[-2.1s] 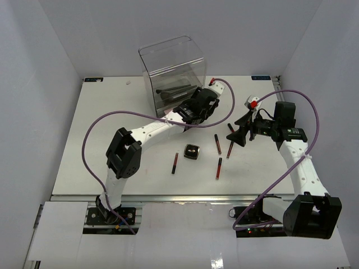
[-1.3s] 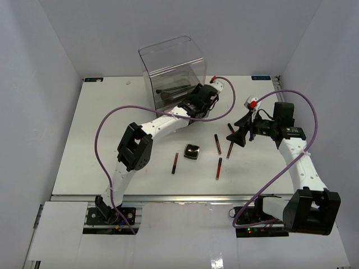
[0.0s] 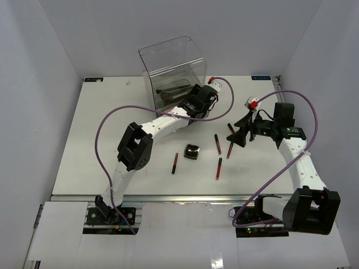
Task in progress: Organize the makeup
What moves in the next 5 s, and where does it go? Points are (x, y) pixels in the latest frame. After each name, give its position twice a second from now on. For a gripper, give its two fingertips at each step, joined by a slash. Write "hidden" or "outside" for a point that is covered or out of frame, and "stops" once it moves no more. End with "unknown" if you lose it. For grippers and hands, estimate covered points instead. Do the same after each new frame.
black square compact: (192, 152) (192, 152) (192, 152) (192, 152) (192, 152) (192, 152) (183, 133) (169, 116) (164, 114) (166, 115) (166, 118)
robot's left gripper: (189, 97)/(199, 105) (179, 109)/(179, 109) (130, 134)/(146, 136) (128, 133)/(145, 135) stops
robot's right gripper: (226, 137)/(234, 125) (218, 148)/(223, 134) (194, 155)/(201, 141) (187, 156)/(194, 143) (188, 159)/(194, 145) (190, 157)/(194, 145) (183, 139)/(187, 126) (159, 113)/(166, 101) (164, 117)/(173, 108) (163, 116)/(174, 107) (166, 123)/(176, 111)

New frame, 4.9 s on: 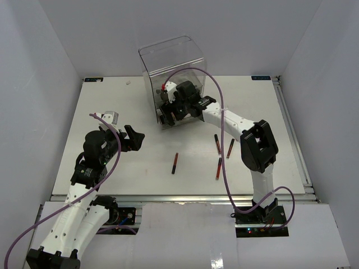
black square compact: (166, 118) (166, 118) (166, 118) (165, 116) (163, 112) (162, 109) stops
clear organizer drawer: (183, 112) (183, 112) (183, 112) (181, 109) (179, 103) (177, 99) stops
robot's right gripper: (165, 121)/(176, 111) (185, 138)/(183, 130) (191, 142)/(191, 141) (182, 120)/(180, 112) (179, 115)/(178, 100) (190, 112)/(198, 96) (186, 113)/(194, 112) (184, 108)/(188, 112) (182, 105)/(185, 109) (182, 105)/(183, 107) (183, 106)/(183, 106)

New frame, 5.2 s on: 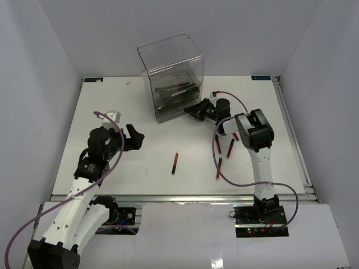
red lip gloss tube: (175, 163) (175, 163) (175, 163) (175, 163) (175, 163) hidden hidden hidden hidden (175, 118) hidden
clear organizer drawer: (178, 108) (180, 111) (182, 114) stops
robot's left gripper: (127, 135)/(143, 135) (135, 135)/(149, 138) (155, 147)/(168, 151) (166, 158)/(182, 161) (175, 158)/(179, 159) (178, 157)/(180, 157) (186, 124)/(187, 125) (179, 111)/(183, 116) (177, 108)/(186, 118) (159, 122)/(175, 134) (156, 127)/(172, 138)
robot's right gripper: (186, 109)/(186, 110) (194, 117)/(197, 123) (197, 118)/(203, 117) (218, 130)/(229, 119) (222, 132)/(233, 121) (225, 130)/(237, 119) (228, 131)/(240, 120) (230, 132)/(242, 121) (231, 134)/(242, 125) (231, 135)/(241, 128) (232, 132)/(237, 129)

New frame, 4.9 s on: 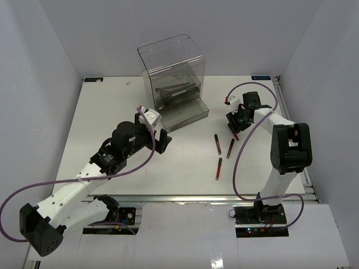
red lip gloss tube: (233, 132) (234, 129) (233, 123) hidden hidden (185, 109) hidden hidden hidden hidden hidden
red lip gloss tube: (218, 144) (218, 144) (218, 144) (218, 144) (218, 144) (218, 144) (218, 144) (218, 144) (217, 144) (212, 146) (200, 148)
robot's left gripper: (156, 127)/(172, 138) (157, 127)/(172, 138) (157, 127)/(172, 138) (155, 126)/(170, 137) (155, 127)/(170, 138) (175, 132)/(189, 138) (210, 139)/(219, 138) (210, 139)/(219, 139) (211, 143)/(219, 143) (208, 145)/(214, 145) (199, 147)/(201, 147)
robot's right gripper: (232, 132)/(237, 128) (233, 132)/(235, 131) (220, 117)/(221, 115) (188, 109)/(188, 107) (190, 115)/(189, 107) (229, 110)/(235, 106) (240, 117)/(247, 115) (242, 117)/(249, 115) stops

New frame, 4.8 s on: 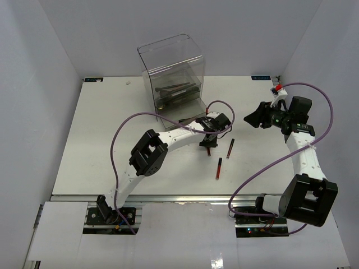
red lip gloss tube: (188, 119) (188, 119) hidden hidden hidden hidden (179, 120) (179, 120) (179, 120) (179, 120) hidden
red lip gloss tube: (208, 147) (191, 150) hidden hidden hidden hidden (179, 119) (179, 119) (179, 119) (179, 119) hidden
robot's left gripper: (204, 145)/(209, 146) (192, 148)/(194, 149) (182, 122)/(184, 124) (175, 102)/(177, 105) (176, 105)/(181, 112) (158, 115)/(175, 126) (146, 126)/(164, 137) stops
robot's right gripper: (244, 118)/(251, 117) (244, 119)/(251, 117) (243, 119)/(250, 118) (243, 119)/(250, 118) (236, 123)/(244, 119) (220, 148)/(224, 135) (235, 151)/(228, 141) (233, 151)/(229, 146) (232, 150)/(231, 148) (227, 136)/(227, 134) (198, 118)/(197, 116)

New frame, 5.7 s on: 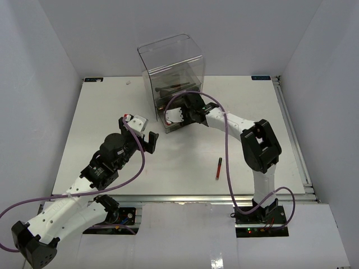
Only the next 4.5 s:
red lip gloss tube: (219, 168) (219, 168) hidden hidden hidden hidden hidden hidden (198, 104) (198, 104)
robot's left gripper: (139, 124)/(158, 133) (140, 124)/(158, 133) (140, 124)/(158, 133) (140, 124)/(158, 133) (140, 124)/(158, 133) (140, 124)/(158, 133) (139, 124)/(157, 133) (139, 124)/(157, 133) (164, 133)/(176, 145) (196, 135)/(196, 135)
robot's right gripper: (192, 116)/(190, 107) (213, 158)/(206, 151) (220, 170)/(213, 166) (221, 173)/(216, 170) (218, 169)/(216, 168) (202, 136)/(201, 134) (188, 111)/(188, 109) (188, 114)/(187, 108) (217, 117)/(217, 117) (229, 121)/(229, 121)

